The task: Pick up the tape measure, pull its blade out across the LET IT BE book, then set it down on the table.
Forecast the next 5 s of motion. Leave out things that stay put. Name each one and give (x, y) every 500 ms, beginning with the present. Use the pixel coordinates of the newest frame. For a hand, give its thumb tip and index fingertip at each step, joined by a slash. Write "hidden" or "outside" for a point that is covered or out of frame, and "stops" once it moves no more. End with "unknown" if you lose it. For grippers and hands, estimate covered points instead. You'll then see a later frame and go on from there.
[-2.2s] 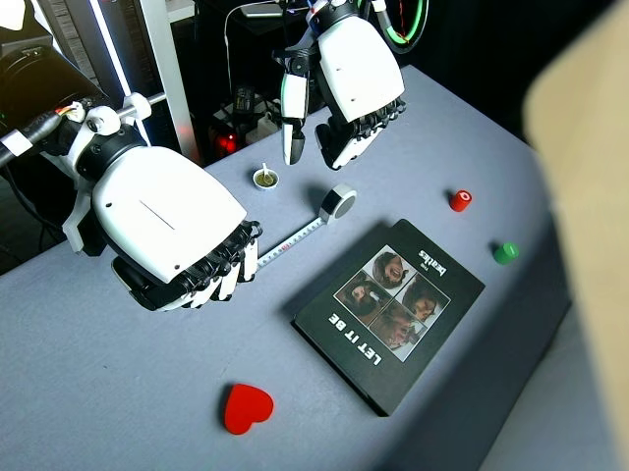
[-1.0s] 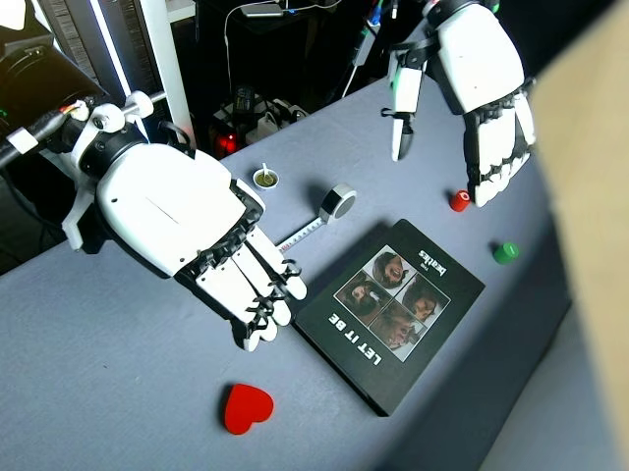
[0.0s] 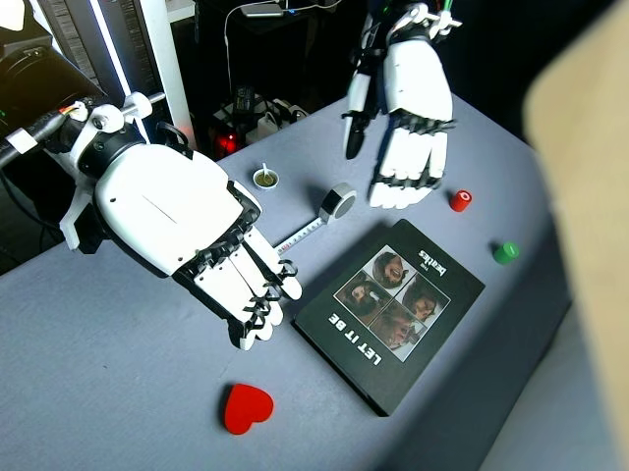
silver tape measure: (337, 203) (337, 203) (337, 203) (337, 203) (337, 203) (336, 203) (336, 202) (352, 196) (367, 190) (396, 187) (426, 186)
left robot hand: (242, 251)/(297, 297) (240, 252)/(294, 299) (239, 252)/(292, 299) (239, 252)/(291, 299) (239, 252)/(291, 299) (239, 252)/(291, 299) (239, 252)/(291, 299) (262, 246)/(315, 288) (286, 239)/(339, 277) (314, 238)/(360, 272) (346, 246)/(377, 275)
right robot hand: (351, 158)/(374, 204) (339, 160)/(355, 201) (335, 172)/(355, 212) (331, 179)/(352, 217) (329, 183)/(348, 220) (329, 187)/(347, 222) (330, 189)/(347, 225) (345, 183)/(359, 217) (360, 177)/(372, 210) (387, 175)/(401, 206) (416, 176)/(436, 205)

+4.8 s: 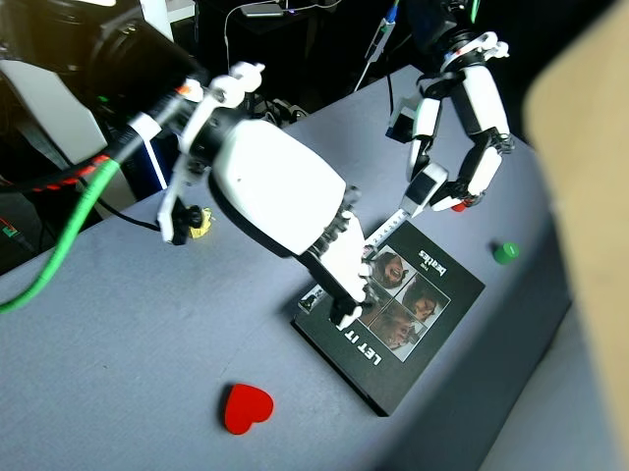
silver tape measure: (425, 188) (428, 183) (434, 183) (435, 187) (439, 188) (440, 188) (441, 189) (443, 190) (445, 190) (448, 191) (450, 191)
left robot hand: (334, 242)/(369, 275) (364, 251)/(389, 276) (378, 240)/(403, 269) (371, 242)/(395, 272) (361, 237)/(381, 262) (358, 240)/(381, 264) (358, 242)/(383, 265) (357, 244)/(381, 266) (356, 247)/(380, 268) (357, 250)/(379, 269) (359, 252)/(380, 271)
right robot hand: (414, 179)/(434, 207) (419, 172)/(438, 203) (424, 172)/(442, 205) (426, 176)/(443, 207) (429, 178)/(447, 208) (429, 178)/(448, 208) (429, 179)/(449, 208) (431, 180)/(451, 209) (433, 180)/(453, 209) (435, 181)/(456, 210) (438, 182)/(458, 210)

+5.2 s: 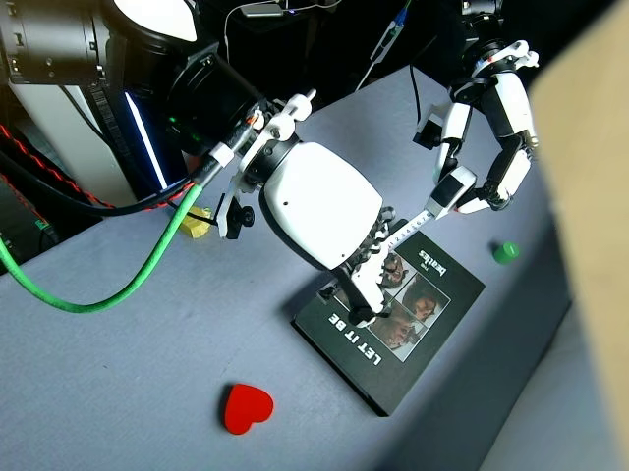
left robot hand: (361, 252)/(381, 272) (363, 254)/(384, 274) (365, 256)/(383, 273) (363, 256)/(372, 265) (353, 266)/(360, 274) (340, 281)/(348, 288) (313, 316)/(321, 324) (285, 352)/(295, 360) (264, 375)/(280, 389) (269, 345)/(311, 392) (274, 316)/(343, 395)

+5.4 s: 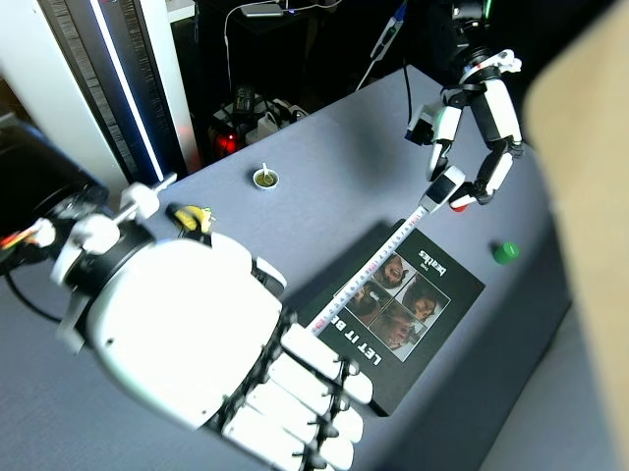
silver tape measure: (442, 189) (447, 194) (454, 198) (457, 196) (458, 193) (460, 191) (462, 193) (464, 194) (464, 195) (462, 195) (453, 194)
left robot hand: (278, 292)/(369, 397) (284, 245)/(366, 321) (288, 234)/(364, 303) (288, 234)/(363, 303) (287, 234)/(362, 303) (286, 235)/(362, 303) (285, 235)/(361, 303) stops
right robot hand: (431, 179)/(452, 204) (436, 184)/(456, 208) (443, 190)/(464, 213) (445, 188)/(466, 211) (446, 185)/(467, 207) (447, 183)/(468, 205) (450, 185)/(470, 207) (453, 187)/(472, 209) (453, 188)/(472, 210) (450, 187)/(469, 209) (441, 186)/(459, 208)

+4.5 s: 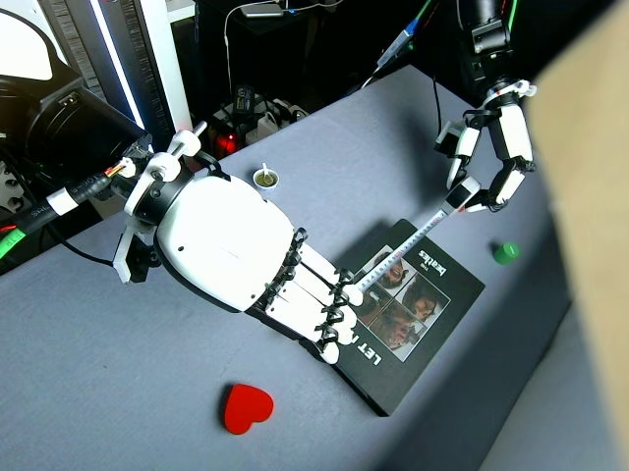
silver tape measure: (462, 195) (453, 194) (420, 182) (427, 162) (413, 170) (400, 178) (392, 186) (392, 196) stops
left robot hand: (283, 236)/(360, 303) (281, 237)/(358, 303) (280, 237)/(357, 303) (279, 237)/(356, 300) (279, 237)/(356, 299) (279, 237)/(356, 299) (279, 236)/(355, 298) (280, 238)/(352, 299) (278, 236)/(332, 287) (276, 231)/(301, 266) (281, 228)/(297, 258)
right robot hand: (450, 187)/(469, 209) (441, 186)/(459, 208) (409, 175)/(425, 198) (417, 153)/(434, 176) (404, 161)/(420, 184) (391, 169)/(406, 192) (386, 171)/(407, 201) (402, 160)/(438, 203) (429, 163)/(469, 198) (456, 178)/(494, 193) (385, 193)/(412, 193)

